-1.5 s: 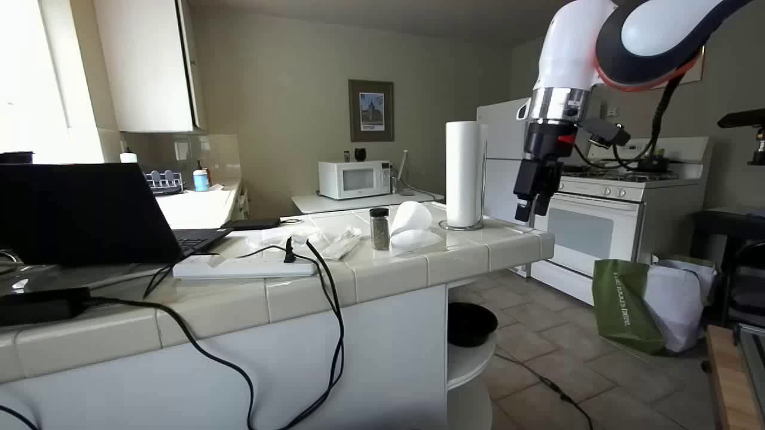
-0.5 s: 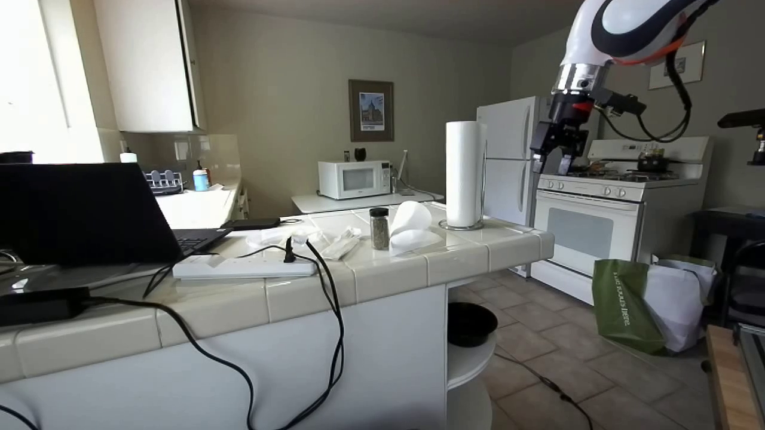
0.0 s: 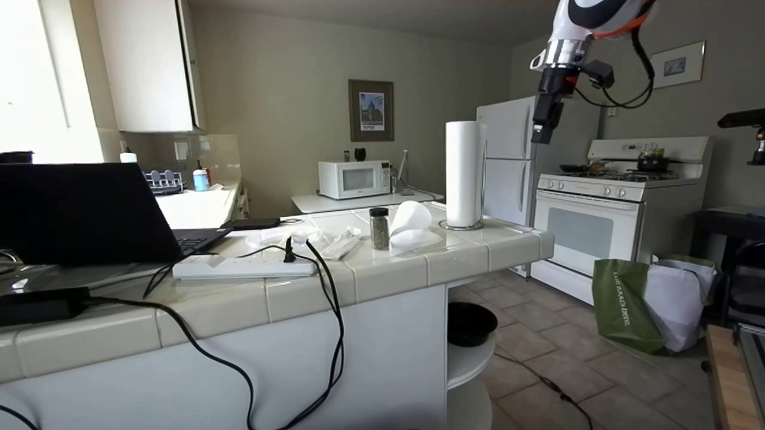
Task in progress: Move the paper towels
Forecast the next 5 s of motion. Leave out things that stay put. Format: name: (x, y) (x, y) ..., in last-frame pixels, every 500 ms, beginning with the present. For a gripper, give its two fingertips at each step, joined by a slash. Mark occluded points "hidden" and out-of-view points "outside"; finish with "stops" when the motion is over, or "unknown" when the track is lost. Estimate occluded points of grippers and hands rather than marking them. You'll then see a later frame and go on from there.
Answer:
gripper: (544, 144)/(536, 144) (527, 146)/(533, 146) (525, 145)/(533, 145) (513, 141)/(522, 142) (492, 149)/(505, 151) (482, 155)/(490, 156) (476, 158)/(484, 158) (477, 162)/(480, 162) (477, 162)/(480, 162) (472, 156)/(474, 156) (470, 157)/(473, 157)

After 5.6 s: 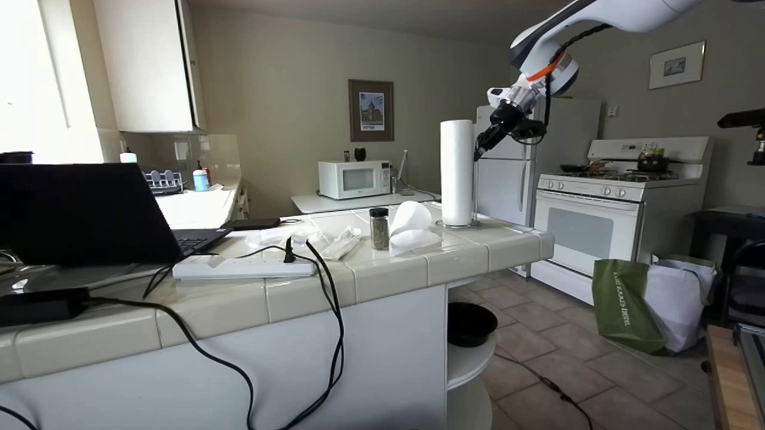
gripper: (471, 162)/(474, 161) (469, 164)/(478, 164) (474, 157)/(482, 156) (492, 146)/(493, 142) (517, 142)/(507, 140) (516, 149)/(501, 149) (507, 147)/(491, 148) (499, 148)/(482, 149) (492, 152)/(477, 153) (486, 155)/(473, 157) (480, 158)/(471, 159)

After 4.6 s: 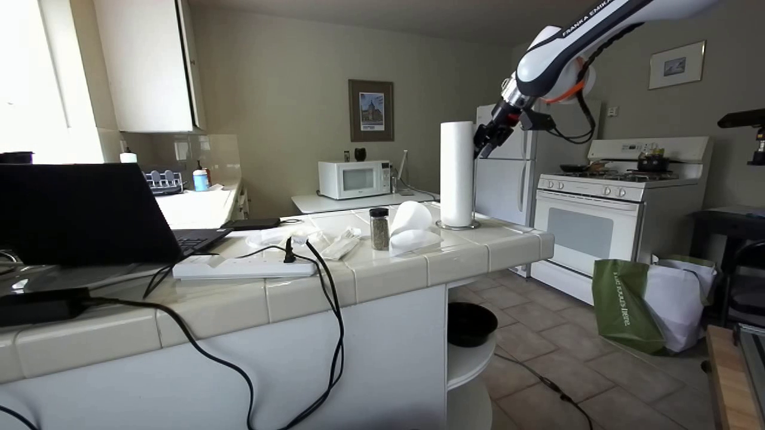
white paper towel roll on metal holder: (457, 174) (456, 174) (455, 174) (454, 171) (448, 153) (436, 151) (429, 155) (425, 165) (422, 168) stops
gripper: (483, 156)/(473, 158) (479, 158)/(470, 159) (471, 160)/(469, 160) (471, 158)/(469, 158) (466, 140)/(464, 140) (455, 139)/(453, 139) (448, 144)/(446, 144) (445, 152)/(443, 152) (441, 155)/(439, 155) stops

